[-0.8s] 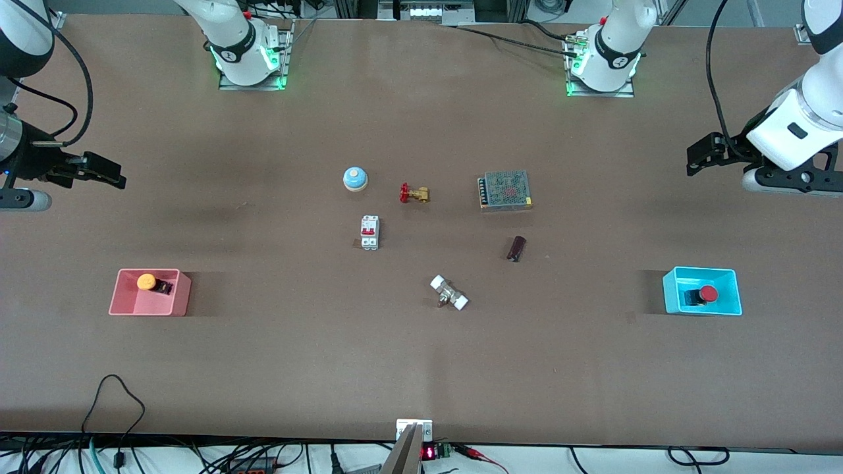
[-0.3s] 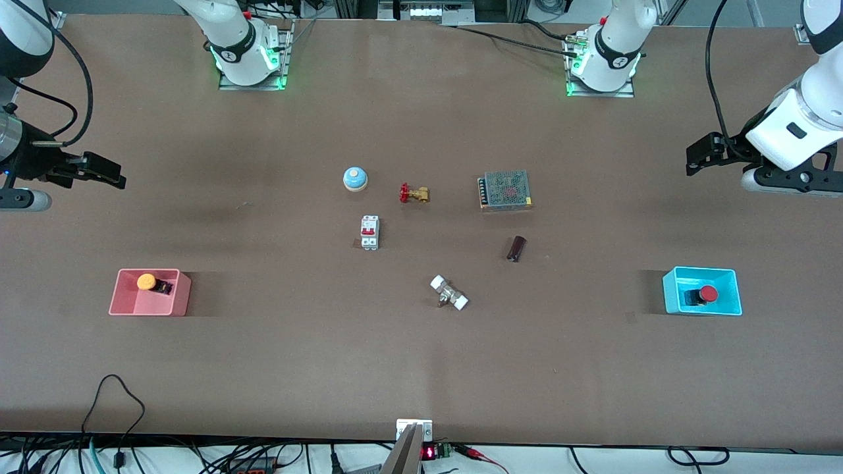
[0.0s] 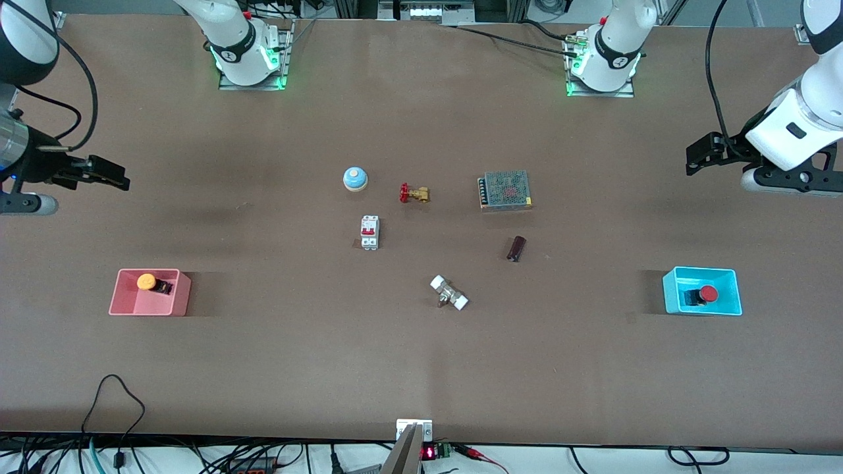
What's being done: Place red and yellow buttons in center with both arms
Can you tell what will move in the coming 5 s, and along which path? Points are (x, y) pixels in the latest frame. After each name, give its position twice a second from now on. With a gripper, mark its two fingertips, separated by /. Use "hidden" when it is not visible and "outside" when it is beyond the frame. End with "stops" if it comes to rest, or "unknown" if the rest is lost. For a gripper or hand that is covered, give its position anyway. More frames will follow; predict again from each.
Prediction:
yellow push button: (153, 283) (153, 283) (153, 283) (153, 283) (153, 283) (153, 283) (153, 283) (153, 283) (154, 281) (154, 279) (132, 262)
red push button: (703, 295) (703, 295) (703, 295) (703, 295) (703, 295) (703, 295) (703, 295) (703, 295) (703, 295) (727, 289) (709, 273)
robot's left gripper: (689, 171)/(741, 175) (691, 190)/(742, 193) (707, 247)/(754, 246) (706, 290)/(748, 295) (691, 298)/(730, 302) (687, 297)/(725, 301) (683, 298)/(720, 301) (691, 300)/(709, 301) (694, 301)/(708, 302) (715, 296)/(730, 297) (702, 278)/(717, 280)
robot's right gripper: (77, 185)/(125, 186) (95, 229)/(138, 230) (106, 269)/(145, 271) (116, 288)/(155, 288) (118, 292)/(157, 291) (122, 292)/(161, 290) (124, 292)/(162, 288) (130, 288)/(167, 284) (144, 287)/(165, 284) (149, 285)/(166, 283) (126, 271)/(144, 267)

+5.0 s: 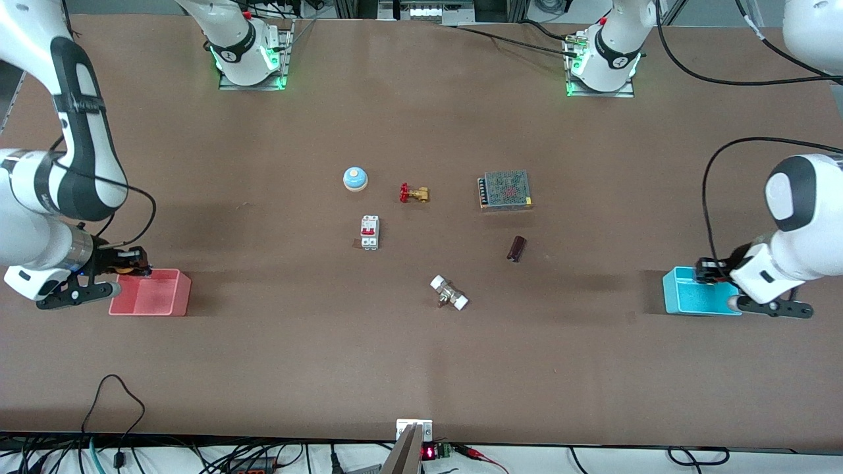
yellow push button: (132, 262) (199, 256) (255, 253) (277, 257) stops
red push button: (709, 273) (630, 258) (571, 246) (560, 242) stops
robot's left gripper: (700, 277)/(715, 279) (619, 258)/(633, 258) (563, 251)/(576, 251) (553, 245)/(566, 245) (550, 245)/(570, 244) (550, 249)/(585, 248) (583, 239)/(625, 238) (634, 224)/(682, 226) (666, 197)/(717, 201) (700, 172)/(752, 177) (698, 165)/(751, 171)
robot's right gripper: (126, 271)/(144, 267) (194, 254)/(212, 252) (251, 258)/(267, 258) (269, 261)/(285, 260) (263, 261)/(290, 259) (249, 267)/(285, 264) (190, 257)/(231, 257) (109, 217)/(155, 222) (89, 196)/(136, 202) (95, 197)/(142, 202) (94, 189)/(141, 194)

